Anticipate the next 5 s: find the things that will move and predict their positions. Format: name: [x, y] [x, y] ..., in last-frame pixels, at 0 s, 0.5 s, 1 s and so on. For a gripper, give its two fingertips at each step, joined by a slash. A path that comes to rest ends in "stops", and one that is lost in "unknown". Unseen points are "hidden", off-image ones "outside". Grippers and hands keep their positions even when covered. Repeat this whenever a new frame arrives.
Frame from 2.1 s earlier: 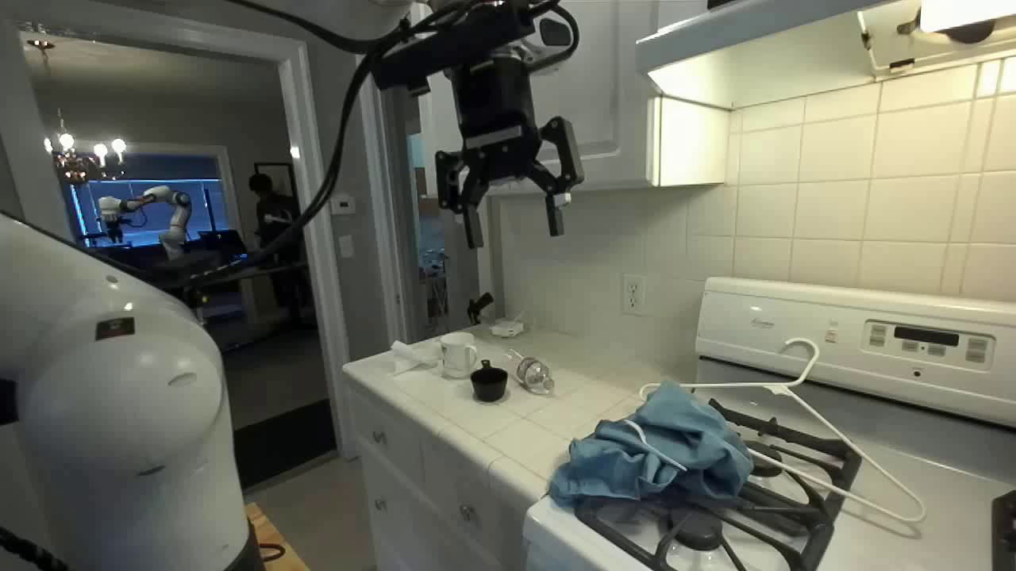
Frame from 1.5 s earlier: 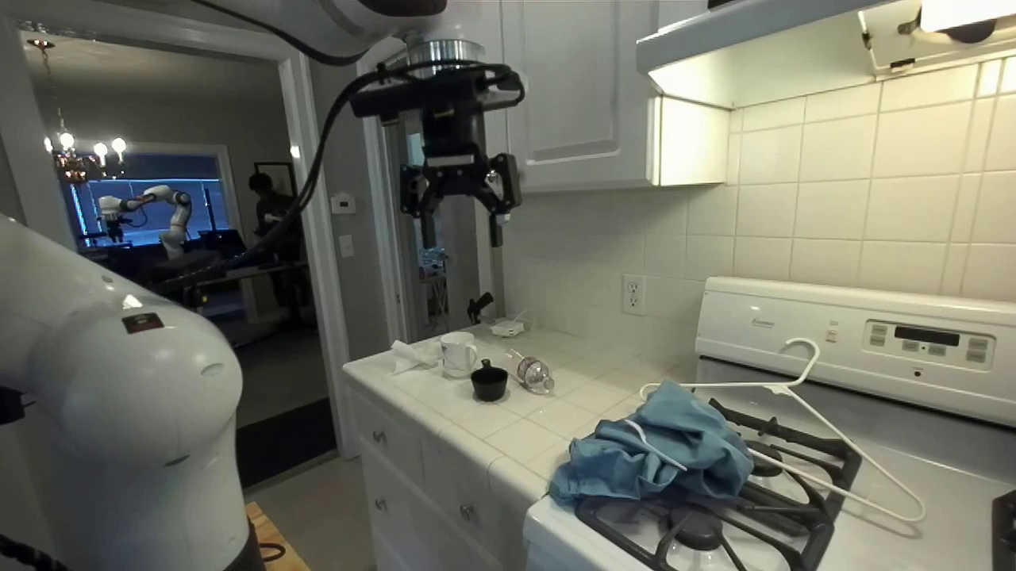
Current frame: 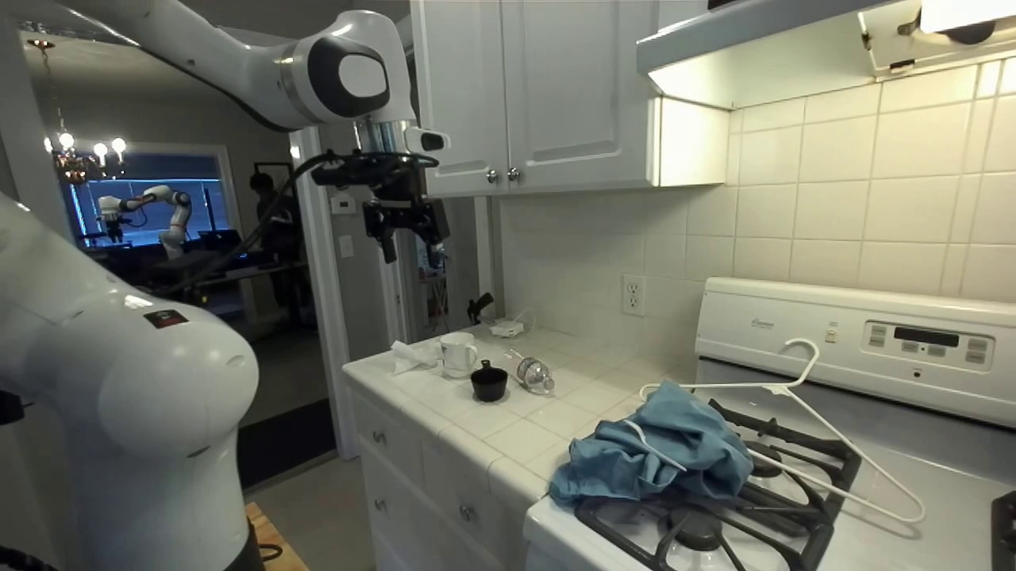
gripper: [436, 264]/[396, 261] [441, 303]/[404, 294] [427, 308]/[391, 300] [428, 307]/[393, 300] [431, 327]/[397, 319] [437, 336]/[405, 332] [424, 338]/[392, 335] [420, 346]/[389, 344] [419, 339]/[388, 337] [421, 342]/[392, 340] [429, 343]/[401, 345]

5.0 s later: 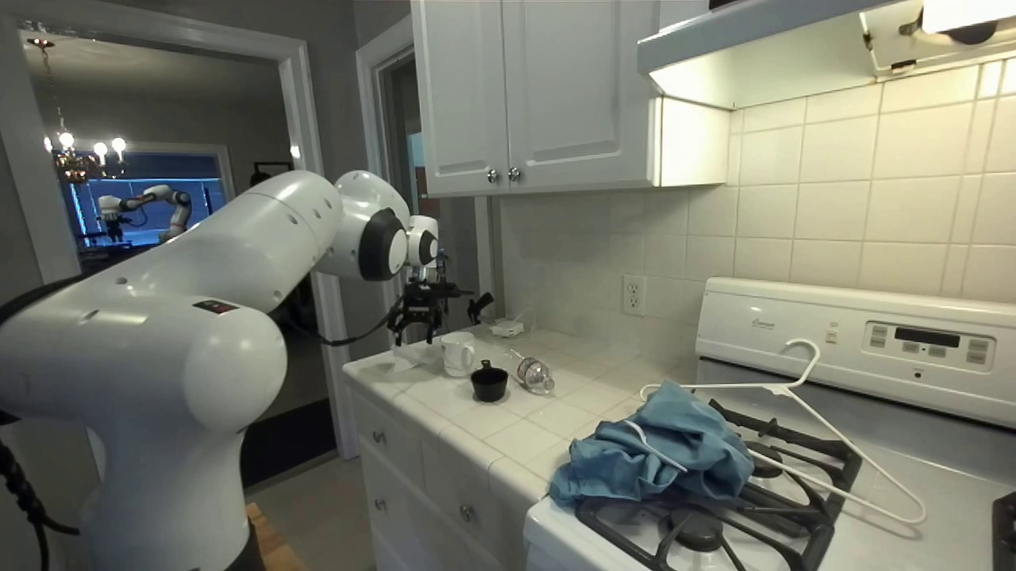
gripper: [429, 343]/[401, 345] [435, 347]/[407, 352] [435, 354]/[408, 360] [431, 349]/[403, 355] [427, 337]/[398, 340] [431, 335]/[401, 339] [431, 338]/[401, 341] [435, 347]/[405, 351] [434, 359]/[412, 362] [427, 360]/[422, 361] [420, 347]/[419, 347]

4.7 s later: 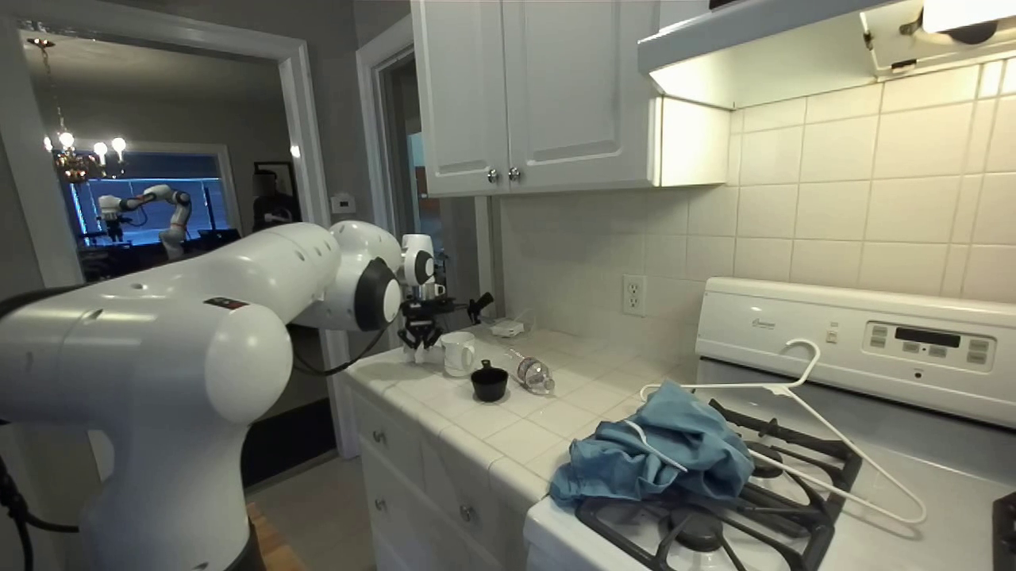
white paper towel: [421, 354] [423, 325] [432, 305] [438, 292] [438, 285] [433, 281] [396, 274] [359, 259] [361, 249] [343, 241] [338, 237]
gripper: [424, 359]/[422, 359] [418, 329]/[417, 329] [426, 303]/[424, 304] [442, 294]/[441, 294] [436, 284]/[435, 284] [434, 282]/[433, 282] [390, 280]/[389, 280] [353, 263]/[352, 263] [361, 257]/[359, 257] [344, 249]/[343, 249] [337, 244]/[337, 245]

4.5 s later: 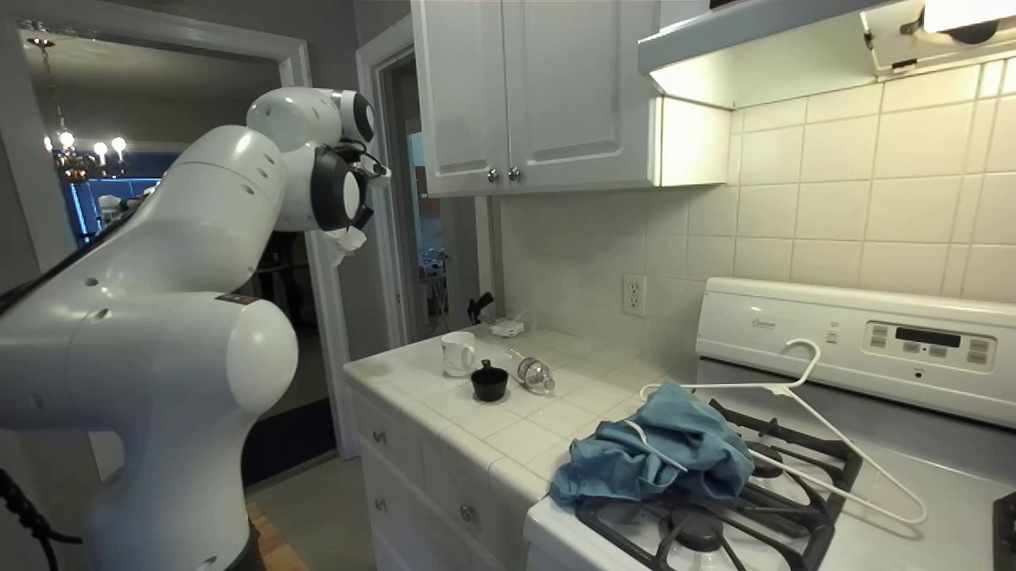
white paper towel: [343, 241] [339, 237] [335, 233] [342, 230] [353, 220] [344, 207] [322, 210] [332, 233] [371, 256] [417, 277] [464, 297]
gripper: [345, 249]/[344, 249] [338, 245]/[337, 245] [336, 240]/[336, 240] [351, 246]/[351, 247] [362, 230]/[362, 231] [354, 218]/[356, 219] [329, 215]/[331, 217] [344, 250]/[345, 251] [385, 264]/[386, 265] [417, 265]/[417, 266] [479, 298]/[478, 299]

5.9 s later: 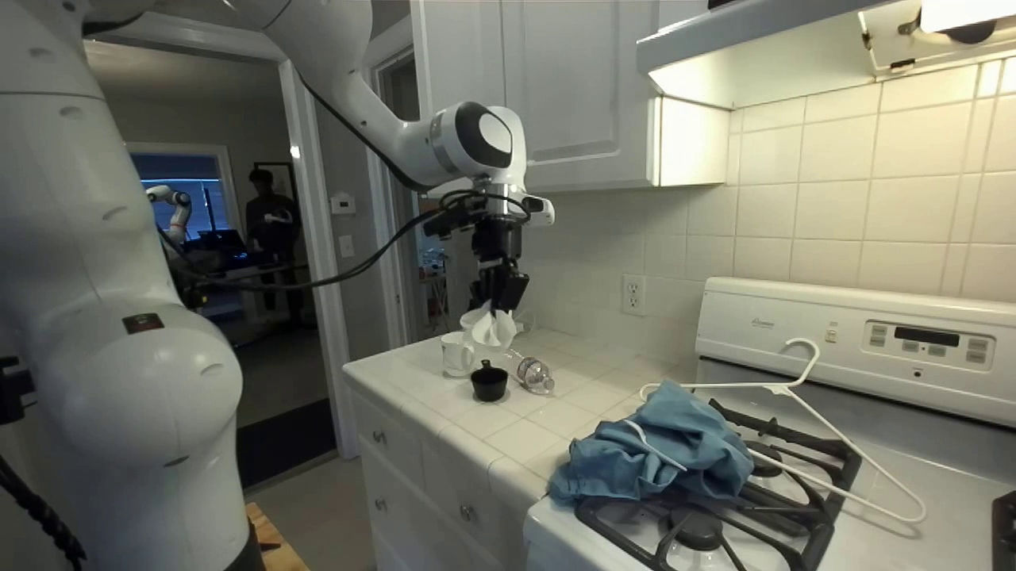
white paper towel: [489, 327] [523, 354] [544, 377] [545, 379] [549, 392] [555, 407] [559, 412] [561, 410] [562, 409] [563, 410] [565, 417]
gripper: [500, 339]/[499, 339] [530, 358]/[528, 358] [553, 385]/[552, 385] [552, 382]/[550, 382] [548, 396]/[546, 396] [554, 411]/[553, 410] [560, 410]/[559, 410] [572, 412]/[556, 413] [574, 399]/[555, 400] [568, 395]/[551, 396] [559, 399]/[558, 399]

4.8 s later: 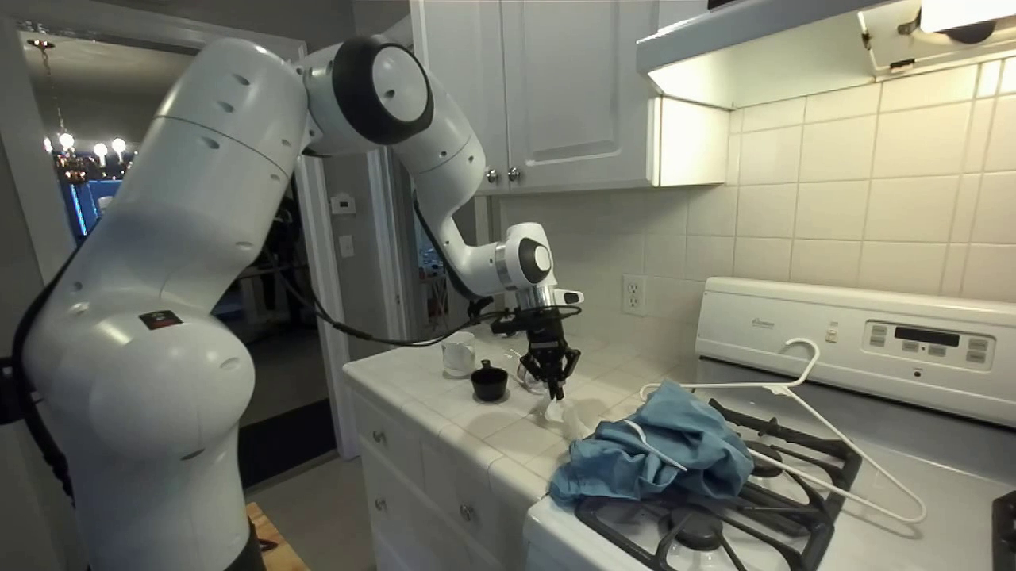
white paper towel: [565, 416] [565, 420] [554, 414] [503, 415] [510, 438] [526, 444] [551, 441] [569, 429] [585, 416] [595, 409] [595, 408]
gripper: [561, 397]/[556, 398] [557, 409]/[557, 409] [551, 417]/[550, 417] [494, 414]/[494, 414] [495, 431]/[495, 431] [514, 438]/[513, 438] [548, 435]/[547, 434] [575, 434]/[574, 434] [595, 422]/[595, 422] [603, 415]/[603, 415] [600, 410]/[599, 410]

